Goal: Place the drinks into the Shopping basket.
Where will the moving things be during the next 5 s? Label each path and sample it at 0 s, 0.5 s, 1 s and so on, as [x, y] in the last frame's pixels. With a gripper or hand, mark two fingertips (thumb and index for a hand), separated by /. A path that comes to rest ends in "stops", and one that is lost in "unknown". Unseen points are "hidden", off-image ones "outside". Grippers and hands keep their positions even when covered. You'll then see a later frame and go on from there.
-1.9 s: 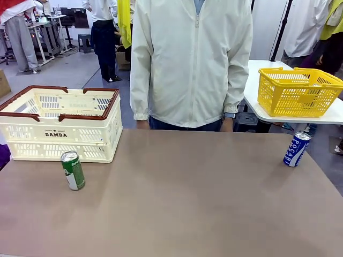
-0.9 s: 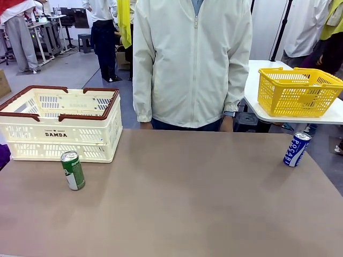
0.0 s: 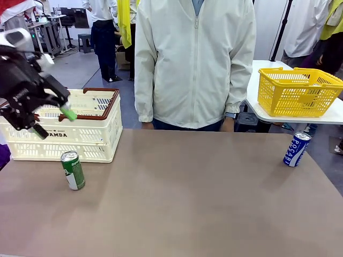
green soda can: [73, 171] [73, 171] [73, 171] [73, 171] [73, 171] [71, 163] [63, 143] [56, 124] [55, 91] [63, 97] [68, 120]
hand on the right: [220, 133]/[224, 139] [220, 133]/[224, 139] [220, 133]/[224, 139] [220, 132]/[224, 138] [219, 132]/[223, 138] [219, 132]/[222, 138] [219, 132]/[222, 138] [219, 132]/[222, 138] [218, 132]/[222, 138] [217, 131]/[222, 136] [237, 98]/[237, 105]
robot's left gripper: [72, 116]/[48, 134] [63, 135]/[32, 141] [68, 139]/[39, 143] [83, 155]/[57, 157] [86, 167]/[60, 168] [83, 167]/[65, 168] [81, 168]/[65, 169] [73, 142]/[56, 143] [58, 65]/[41, 68] [72, 98]/[58, 100] [75, 118]/[61, 120]

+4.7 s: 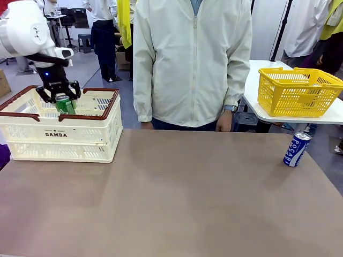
green soda can: [68, 112] [71, 127] [85, 146] [91, 150] stops
green soda can: hidden hidden hidden hidden hidden [263, 78] [233, 87] [202, 97] [193, 115] [219, 153] [251, 200]
hand on the left: [154, 134]/[150, 141] [158, 136]/[154, 142] [158, 136]/[154, 142] [158, 135]/[154, 141] [160, 133]/[156, 140] [162, 132]/[158, 139] [171, 118]/[170, 128] [180, 105]/[182, 117] [194, 108]/[198, 122] [220, 145]/[227, 162] [255, 192]/[264, 213]
hand on the right: [217, 130]/[221, 134] [259, 86]/[260, 92] [318, 84]/[329, 80] [307, 85]/[316, 84] [285, 72]/[294, 79] [263, 60]/[272, 73] [244, 87]/[252, 96] [226, 114]/[232, 120] [218, 130]/[222, 135] [221, 131]/[225, 136] outside
robot's left gripper: [75, 109]/[61, 111] [74, 122]/[60, 123] [77, 119]/[55, 120] [75, 102]/[51, 106] [35, 75]/[21, 100] outside outside stops
robot's right gripper: outside outside outside outside outside outside outside outside outside/[337, 139] outside/[336, 150] outside/[339, 146]

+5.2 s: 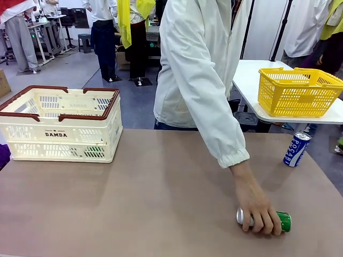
hand on the left: [270, 211]/[278, 234] [270, 212]/[280, 235] [248, 178]/[255, 196] [184, 128]/[184, 136] [137, 131]/[133, 138] [132, 131]/[128, 137] [127, 130]/[123, 137] [128, 132]/[123, 138] [134, 132]/[130, 138] [143, 130]/[139, 136] [153, 128]/[149, 133]
hand on the right: outside outside outside [216, 131]/[220, 134] [204, 131]/[208, 136] [202, 131]/[207, 135] [200, 130]/[205, 133] [202, 130]/[207, 132] [206, 130]/[210, 132] [211, 130]/[215, 132] [221, 130]/[225, 133]
robot's right gripper: outside/[342, 145] outside outside outside [338, 135]/[311, 132] [330, 133]/[304, 132] [320, 139]/[296, 136] [314, 140]/[291, 136] [309, 144]/[286, 140] [310, 146]/[290, 144] [307, 148]/[293, 147]

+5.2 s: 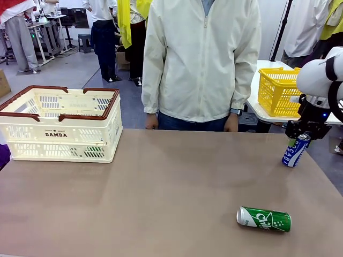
blue Pocari Sweat can: [296, 150] [275, 131] [215, 128] [170, 161] [171, 163] stops
robot's left gripper: outside outside outside outside outside outside outside outside outside outside [84, 104]/[66, 132]
robot's right gripper: [307, 148]/[292, 147] [291, 123]/[276, 122] [209, 125]/[199, 129] [173, 153]/[168, 162] [175, 154]/[169, 163] [179, 145]/[168, 157] [216, 102]/[203, 102] [317, 99]/[306, 78] outside outside outside

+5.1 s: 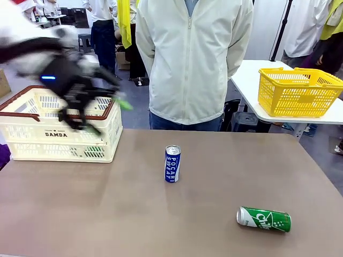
blue Pocari Sweat can: [172, 164] [172, 164] [172, 164] [172, 164] [172, 164] [172, 164] [172, 164] [172, 165] [140, 114] [76, 60] [56, 100]
robot's left gripper: [118, 109]/[95, 134] [186, 124]/[155, 131] [185, 120]/[156, 124] [183, 134]/[156, 137] [184, 150]/[158, 152] [186, 156]/[161, 157] [183, 159]/[166, 159] [180, 160]/[165, 161] [152, 115]/[136, 115] [81, 57]/[65, 61] [61, 93]/[46, 98]

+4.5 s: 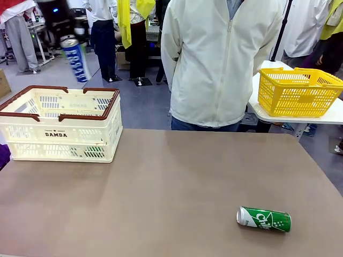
blue Pocari Sweat can: [76, 60] [56, 100] [60, 90] [72, 92] [73, 104] [76, 113] [78, 120] [83, 127] stops
robot's left gripper: [81, 57]/[65, 61] [61, 93]/[46, 98] [63, 84]/[48, 89] [79, 89]/[65, 89] [78, 103]/[66, 103] [83, 112]/[71, 113] [85, 117]/[73, 118] [88, 111]/[69, 112] [74, 77]/[55, 82] outside outside

